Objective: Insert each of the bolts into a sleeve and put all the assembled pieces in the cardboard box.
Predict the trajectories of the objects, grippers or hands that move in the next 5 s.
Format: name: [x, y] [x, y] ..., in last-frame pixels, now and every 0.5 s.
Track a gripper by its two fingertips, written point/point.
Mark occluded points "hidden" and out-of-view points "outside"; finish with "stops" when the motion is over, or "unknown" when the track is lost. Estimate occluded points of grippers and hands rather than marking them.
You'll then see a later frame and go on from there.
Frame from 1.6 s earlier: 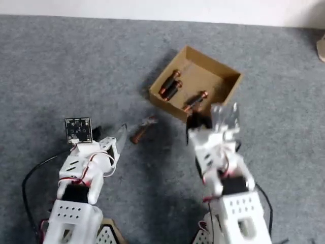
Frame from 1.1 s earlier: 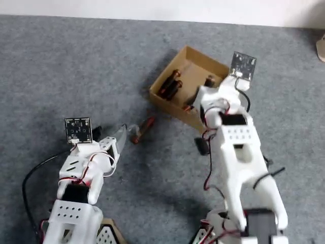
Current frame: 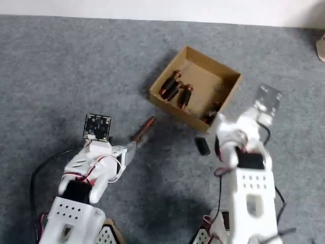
copper bolt: [143, 130] [143, 130] [143, 130] [143, 130] [143, 129] hidden [93, 119] [94, 126] stops
left gripper: [110, 137]/[136, 141] [121, 134]/[144, 142] [132, 131]/[151, 143] [133, 127]/[148, 140] [133, 126]/[142, 135] [134, 127]/[140, 134] [111, 120]/[113, 128] [95, 123]/[95, 130] [90, 137]/[113, 119] [85, 138]/[106, 163] [88, 130]/[103, 154]

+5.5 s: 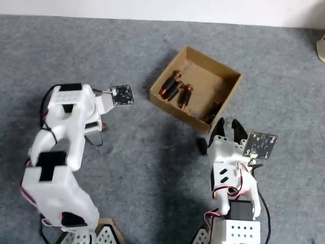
copper bolt: [92, 127] [92, 129] [94, 140] [95, 145] [95, 144] [94, 143] [94, 143] [94, 142] hidden hidden [140, 104]
black sleeve: [203, 146] [203, 146] [203, 146] hidden hidden hidden hidden hidden [202, 146] [196, 143] [186, 136]
left gripper: [91, 122]/[100, 145] [95, 125]/[96, 134] [93, 133]/[98, 135] [91, 136]/[99, 136] [91, 136]/[98, 136] [90, 135]/[98, 135] [90, 135]/[98, 135] [92, 132]/[100, 132] [107, 120]/[115, 121] [120, 108]/[128, 109] [129, 95]/[138, 95]
right gripper: [222, 117]/[235, 119] [222, 117]/[235, 119] [206, 132]/[220, 131] [197, 139]/[215, 135] [195, 142]/[215, 136] [194, 147]/[213, 140] [195, 149]/[212, 144] [197, 149]/[207, 146] [197, 149]/[207, 146] [191, 145]/[201, 142] [181, 138]/[191, 134]

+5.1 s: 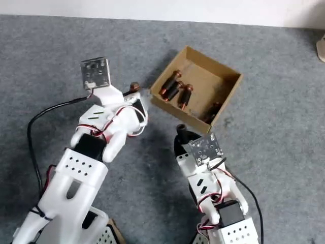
copper bolt: [140, 104] [161, 111] [162, 112] [162, 115] [162, 119] [162, 121] [162, 122] [168, 129] [175, 134] [184, 137] [191, 132]
black sleeve: [183, 135] [175, 138] [172, 139] [172, 139] [173, 140] [173, 140] [173, 141] [173, 142] [177, 141] [184, 139] [191, 133]
left gripper: [132, 92]/[141, 91] [154, 99]/[163, 97] [155, 99]/[163, 97] [154, 102]/[163, 100] [154, 105]/[162, 102] [153, 107]/[162, 104] [154, 107]/[162, 104] [160, 115]/[170, 113] [153, 126]/[168, 125] [125, 141]/[152, 142] [107, 155]/[135, 157]
right gripper: [178, 136]/[188, 132] [169, 139]/[180, 135] [166, 141]/[177, 136] [166, 141]/[177, 136] [166, 142]/[178, 137] [167, 142]/[178, 138] [167, 143]/[178, 139] [168, 143]/[179, 138] [171, 140]/[182, 135] [178, 134]/[188, 131] [184, 127]/[195, 125]

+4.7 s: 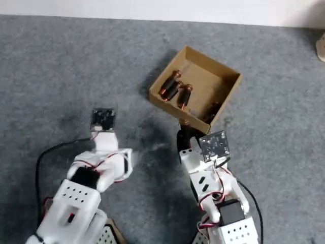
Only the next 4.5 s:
copper bolt: [187, 138] [193, 128] [200, 114] [204, 96] hidden [193, 109] stops
black sleeve: [187, 138] [193, 130] [201, 114] [205, 95] hidden [193, 109] stops
left gripper: [114, 146]/[145, 148] [103, 160]/[128, 163] [101, 160]/[114, 161] [103, 161]/[111, 162] [103, 161]/[111, 162] [101, 161]/[109, 162] [98, 163]/[106, 164] [96, 171]/[104, 172] [96, 175]/[105, 177] [96, 175]/[105, 177]
right gripper: [180, 131]/[191, 129] [187, 124]/[198, 122] [195, 111]/[205, 110] [197, 97]/[209, 98] [194, 109]/[209, 109] [197, 134]/[211, 133] [204, 148]/[212, 147] [206, 149]/[212, 149] [205, 170]/[212, 169] [205, 170]/[212, 169]

